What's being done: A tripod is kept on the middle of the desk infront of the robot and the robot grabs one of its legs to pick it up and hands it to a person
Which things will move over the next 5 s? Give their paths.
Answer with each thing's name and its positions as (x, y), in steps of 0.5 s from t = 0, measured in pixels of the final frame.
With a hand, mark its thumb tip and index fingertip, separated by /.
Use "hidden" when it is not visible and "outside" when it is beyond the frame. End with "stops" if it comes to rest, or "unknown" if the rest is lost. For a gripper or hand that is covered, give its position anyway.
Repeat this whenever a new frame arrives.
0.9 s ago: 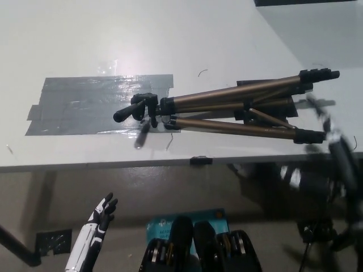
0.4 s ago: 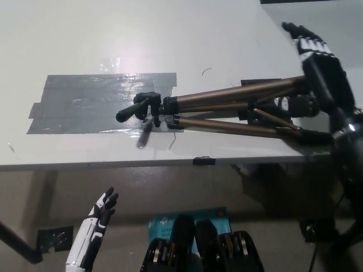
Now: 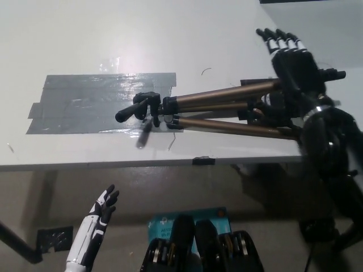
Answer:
bronze and black tripod: (235, 107) (235, 107) (234, 103) (230, 101) (197, 58) (199, 46) (201, 37) hidden hidden hidden hidden
left robot hand: (115, 208)/(113, 186) (116, 206)/(115, 183) (116, 207)/(115, 184) (116, 206)/(115, 184) (119, 208)/(116, 184) (122, 208)/(118, 182) (124, 208)/(120, 182) (126, 212)/(121, 184) (124, 210)/(121, 184) (122, 211)/(121, 188) (120, 218)/(120, 195)
right robot hand: (255, 103)/(258, 31) (247, 103)/(251, 35) (251, 102)/(255, 71) (248, 101)/(251, 72) (221, 51)/(226, 19) (221, 38)/(227, 11) (226, 32)/(232, 5) (217, 66)/(218, 16) (228, 120)/(231, 54) (241, 226)/(251, 158) (236, 237)/(262, 187)
person's hand: outside outside outside outside outside (224, 27)/(205, 58) (212, 24)/(201, 52) outside outside outside outside

